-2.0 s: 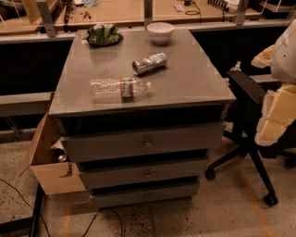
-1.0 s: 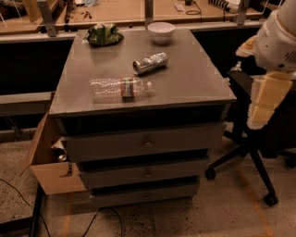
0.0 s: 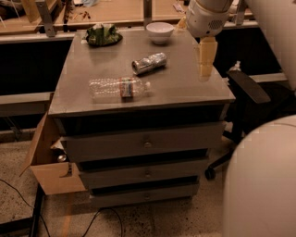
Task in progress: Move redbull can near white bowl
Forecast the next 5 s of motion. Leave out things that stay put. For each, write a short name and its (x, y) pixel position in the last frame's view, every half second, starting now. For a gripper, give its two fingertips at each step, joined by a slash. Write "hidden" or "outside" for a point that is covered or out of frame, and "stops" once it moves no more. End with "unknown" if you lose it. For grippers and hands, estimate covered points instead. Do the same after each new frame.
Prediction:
silver redbull can: (150, 63) (150, 63) (150, 63) (150, 63) (150, 63) (150, 63) (150, 63) (150, 63) (149, 63) (149, 59) (156, 49)
robot gripper: (204, 79)/(177, 31) (185, 83)/(159, 44) (180, 81)/(156, 40) (172, 74)/(149, 27) (167, 74)/(146, 28) (163, 75)/(144, 33) (159, 75)/(142, 39) (152, 72)/(141, 50) (148, 73)/(139, 56) (147, 68)/(140, 55) (154, 58)/(146, 45)

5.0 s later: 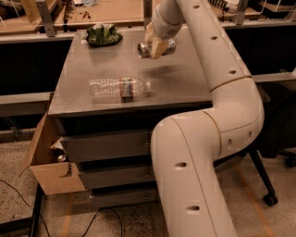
silver redbull can: (156, 49) (168, 47) (179, 44) (184, 49) (176, 66) (169, 48) (165, 34) (168, 35) (173, 38) (174, 40) (166, 32)
robot gripper: (154, 58)/(146, 45) (163, 55)/(158, 42) (173, 52)/(169, 39) (176, 55)/(174, 44) (167, 73)/(166, 62) (162, 58)/(160, 46) (160, 46)/(156, 33) (165, 49)/(159, 35) (170, 51)/(163, 38) (171, 53)/(163, 40) (164, 45)/(154, 31)

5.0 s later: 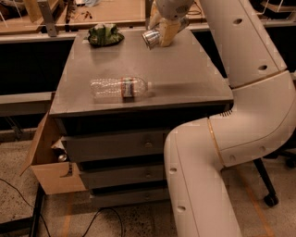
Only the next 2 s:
silver redbull can: (166, 32) (172, 36) (181, 52) (183, 71) (182, 75)
robot gripper: (164, 45)/(154, 31) (169, 50)/(161, 36) (176, 65)/(170, 51) (178, 82)/(172, 69) (177, 85)/(172, 72)

